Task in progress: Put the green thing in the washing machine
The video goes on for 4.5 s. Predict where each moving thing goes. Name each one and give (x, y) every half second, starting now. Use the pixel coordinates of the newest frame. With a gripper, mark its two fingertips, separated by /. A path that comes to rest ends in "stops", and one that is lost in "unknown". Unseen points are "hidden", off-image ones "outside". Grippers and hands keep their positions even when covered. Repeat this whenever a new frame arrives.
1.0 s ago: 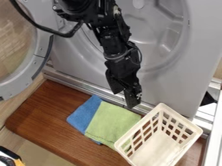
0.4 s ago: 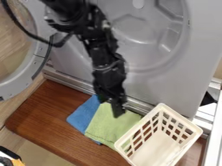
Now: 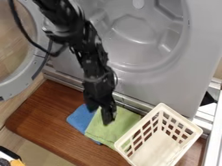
green cloth: (112, 126) (112, 127) (111, 129) (108, 118) (113, 87) (130, 56) (139, 51) (139, 54) (137, 56) (136, 57)
black robot gripper: (92, 111)/(108, 124) (98, 124)/(110, 136) (102, 131)/(108, 136) (96, 119)/(98, 121) (98, 90)/(100, 91) (114, 60)/(117, 61) (124, 55)/(129, 58) (123, 58)/(135, 64) (120, 60)/(136, 68) (118, 50)/(134, 58)

